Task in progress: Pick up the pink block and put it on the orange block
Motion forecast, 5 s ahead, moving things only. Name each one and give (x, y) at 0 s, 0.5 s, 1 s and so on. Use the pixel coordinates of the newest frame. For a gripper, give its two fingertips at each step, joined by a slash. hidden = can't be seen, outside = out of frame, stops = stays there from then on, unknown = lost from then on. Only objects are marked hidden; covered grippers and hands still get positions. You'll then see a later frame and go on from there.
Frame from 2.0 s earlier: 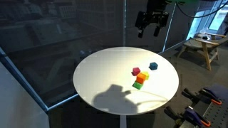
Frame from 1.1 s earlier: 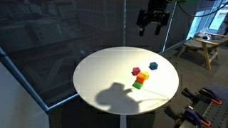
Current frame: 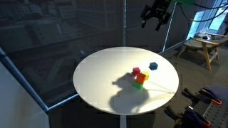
gripper: (156, 31)/(143, 29) (155, 39)/(142, 37) (155, 45)/(143, 43) (154, 49)/(143, 48) (155, 51)/(144, 50) (155, 51)/(144, 51) (153, 54)/(143, 55) (150, 56)/(140, 57) (148, 59)/(138, 60) (146, 61)/(137, 63) (145, 64)/(135, 65)

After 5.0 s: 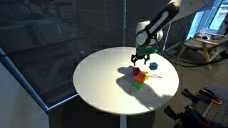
pink block: (136, 71) (136, 71) (136, 71) (136, 71) (136, 71) (137, 71) (137, 68) (137, 63) (139, 62) (141, 64) (142, 68)
gripper: (145, 64)/(135, 65) (142, 65)/(133, 67) (141, 67)/(132, 69) (141, 68)/(132, 70) (141, 69)/(132, 71) (139, 70)/(134, 71) (139, 66)/(134, 67) (140, 62)/(134, 63) (142, 60)/(136, 61) (144, 62)/(139, 64) (145, 66)/(139, 68)

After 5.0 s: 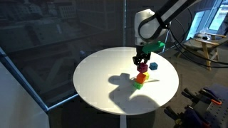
pink block: (142, 68) (143, 70) (143, 71) (143, 71) (143, 71) stops
gripper: (145, 66)/(139, 68) (145, 68)/(140, 71) (145, 69)/(140, 71) (145, 69)/(140, 71) (145, 69)/(140, 72) (146, 68)/(139, 72) (147, 67)/(138, 72) (148, 63)/(139, 67) (152, 59)/(142, 63) (159, 55)/(149, 58) (163, 49)/(152, 51)

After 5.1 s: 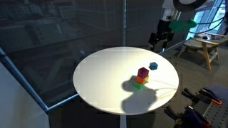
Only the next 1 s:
gripper: (164, 48)/(152, 50) (165, 47)/(155, 50) (167, 49)/(158, 52)

